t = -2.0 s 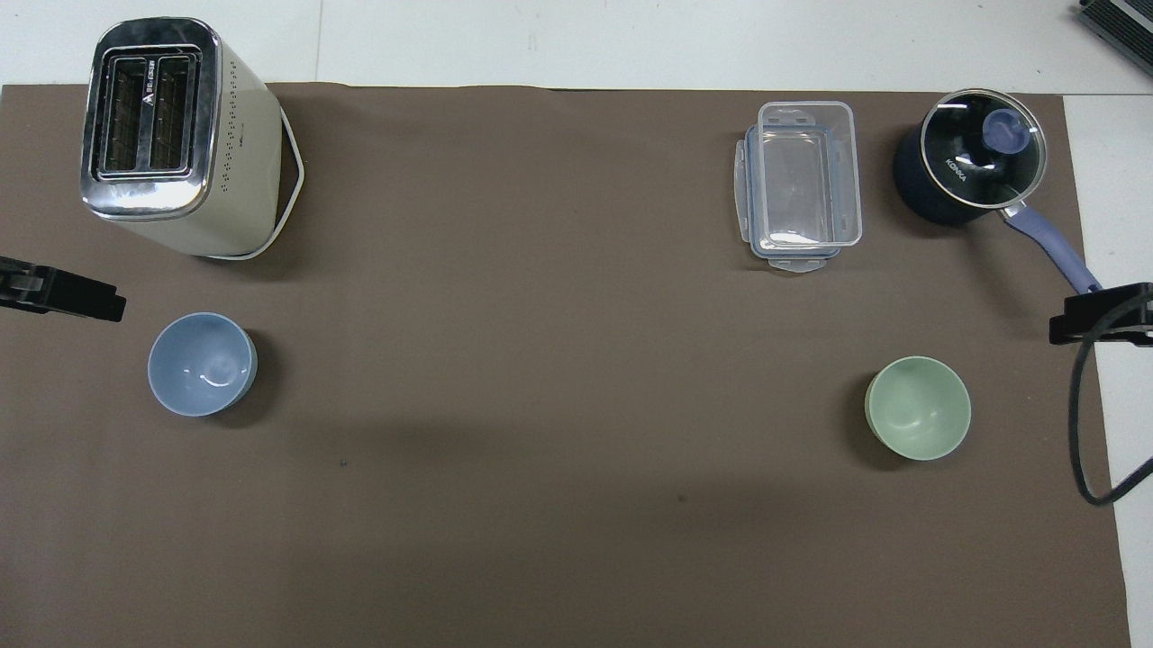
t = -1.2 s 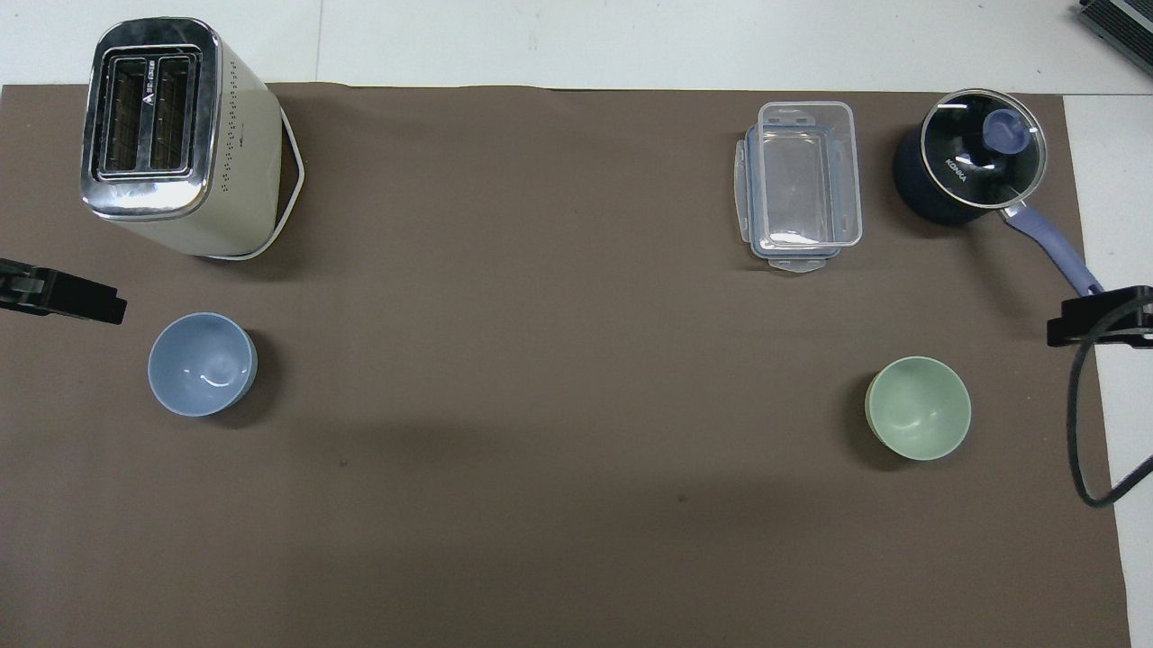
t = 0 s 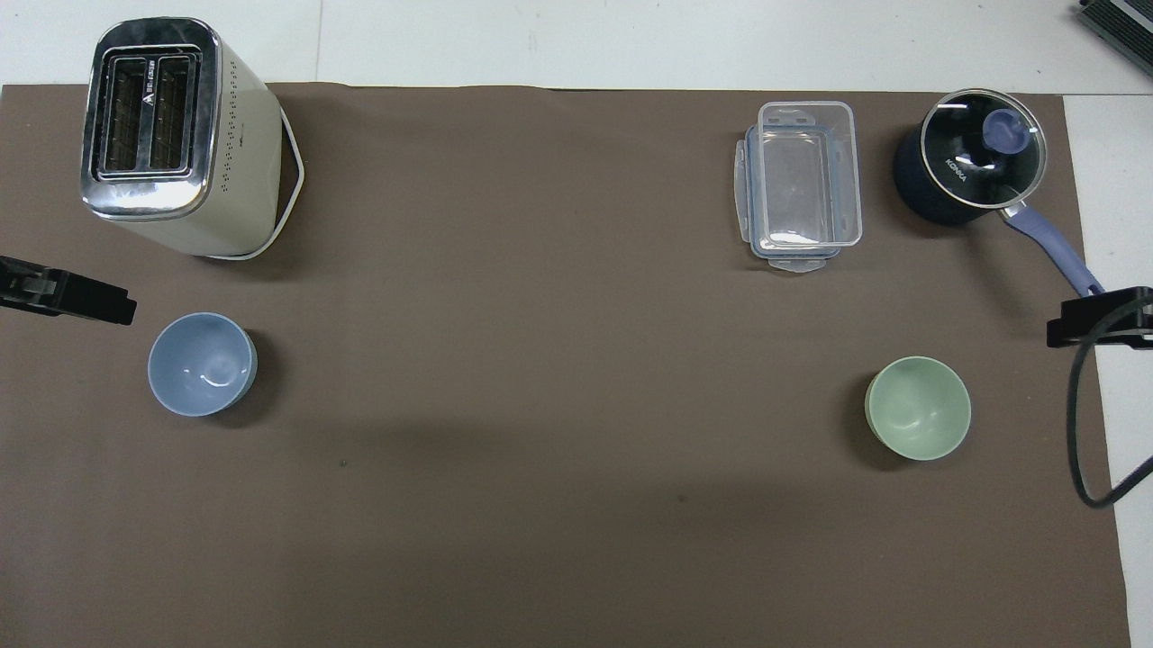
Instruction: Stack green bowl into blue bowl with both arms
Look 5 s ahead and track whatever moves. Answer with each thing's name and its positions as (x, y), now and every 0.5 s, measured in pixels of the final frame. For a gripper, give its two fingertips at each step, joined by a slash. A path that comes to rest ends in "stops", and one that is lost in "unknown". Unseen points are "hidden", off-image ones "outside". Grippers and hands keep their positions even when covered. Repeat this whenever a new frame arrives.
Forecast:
robot's left gripper: (122, 310)/(24, 294) (124, 310)/(26, 294) (125, 310)/(26, 294) (125, 310)/(27, 294) (125, 310)/(27, 294) (124, 310)/(25, 294) (124, 310)/(25, 294) (123, 311)/(25, 294) (112, 312)/(13, 296) (97, 317)/(2, 305) (100, 331)/(17, 324)

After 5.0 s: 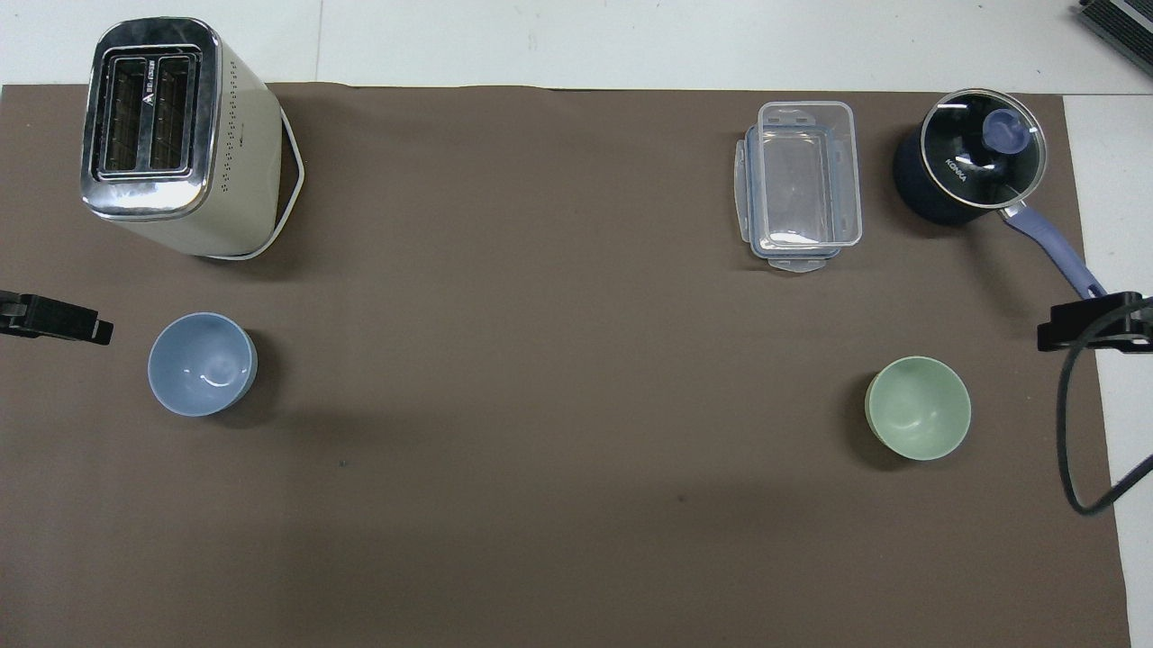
blue bowl: (202, 364) (202, 364) (202, 364) (202, 364) (200, 362) (196, 358) (195, 355) (388, 365) (516, 394) (561, 431) (564, 446)
robot's left gripper: (100, 332)/(17, 325) (93, 330)/(17, 323) (111, 329)/(42, 322) (162, 346)/(102, 342) (173, 363)/(140, 361) (152, 355)/(150, 355) (186, 346)/(183, 345) (343, 357)/(340, 357) (499, 400)/(496, 399) (516, 435)/(513, 435) (534, 429)/(486, 427)

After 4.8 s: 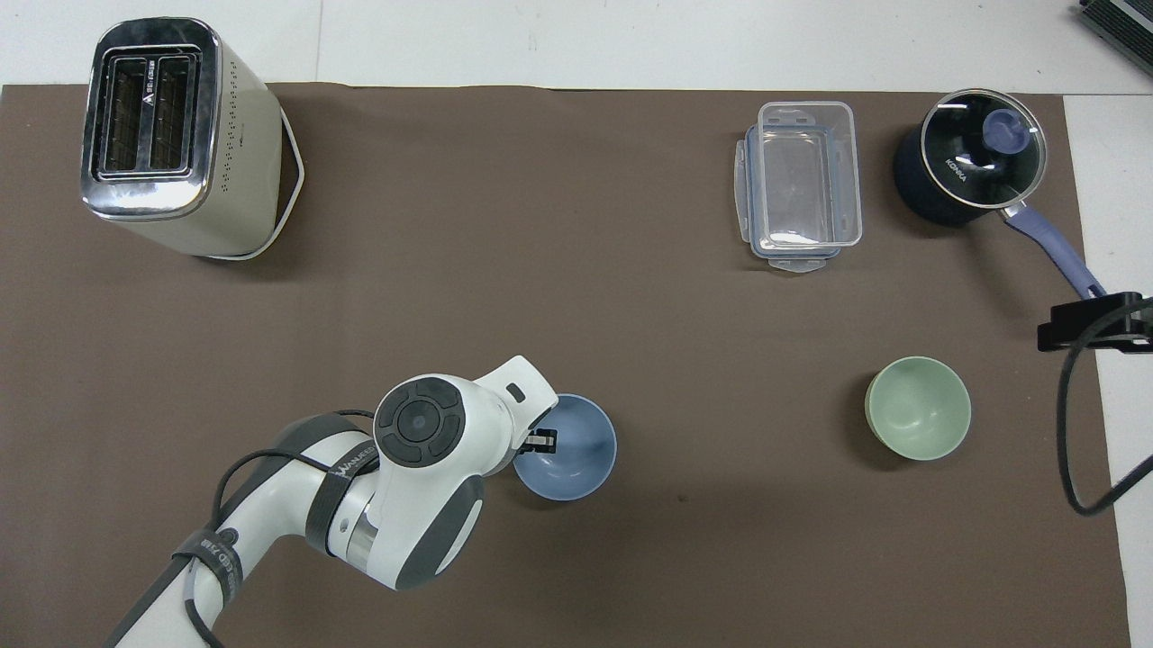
green bowl: (919, 409) (919, 409) (919, 409) (919, 409) (919, 409) (919, 409) (919, 409) (919, 409) (922, 373) (900, 350) (754, 376)
robot's left gripper: (525, 436)/(498, 434) (525, 397)/(460, 394) (409, 336)/(335, 328) (288, 296)/(205, 289) (174, 295)/(84, 278) (143, 290)/(50, 269) (141, 312)/(48, 291) stops
robot's right gripper: (1147, 344)/(1038, 333) (1147, 344)/(1038, 333) outside/(1049, 334) (1076, 340)/(992, 348) (1012, 360)/(948, 378) (974, 383)/(918, 398) (959, 385)/(920, 396) (942, 380)/(939, 381) (959, 339)/(956, 340) (895, 329)/(892, 330) (752, 363)/(748, 364)

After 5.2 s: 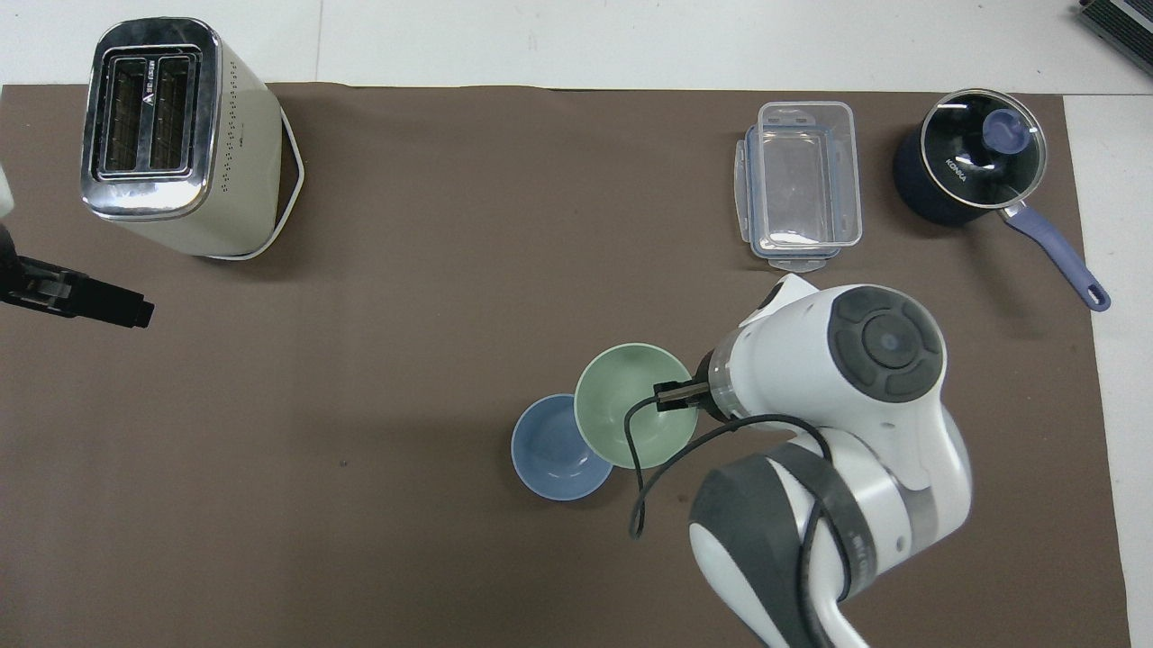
green bowl: (636, 405) (609, 423) (570, 443) (564, 444) stops
robot's right gripper: (686, 393)/(682, 394) (627, 422)/(624, 423) (611, 438)/(608, 439) (608, 434)/(605, 435) (610, 439)/(608, 439) (610, 438)/(607, 438) (606, 439)/(599, 440) (640, 414)/(582, 421) (737, 342)/(661, 346) (818, 308)/(727, 307) (930, 293)/(825, 274)

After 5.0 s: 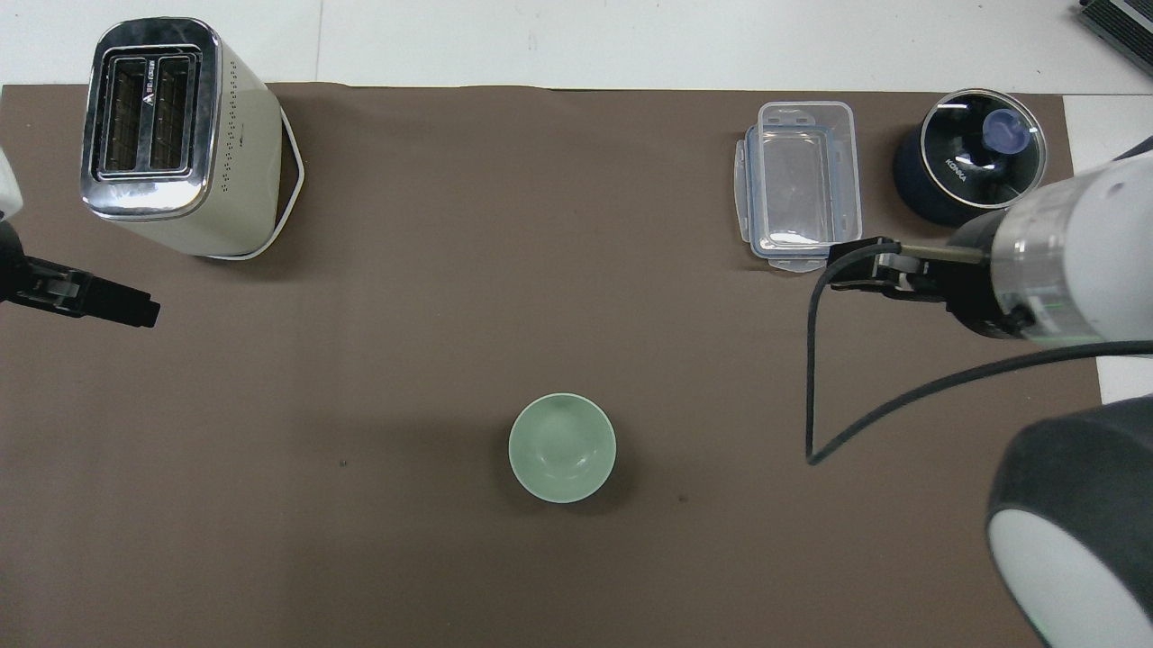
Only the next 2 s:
robot's right gripper: (937, 292)/(832, 273) (1083, 300)/(975, 261) outside/(1117, 285) outside/(1072, 302) outside/(1068, 300)

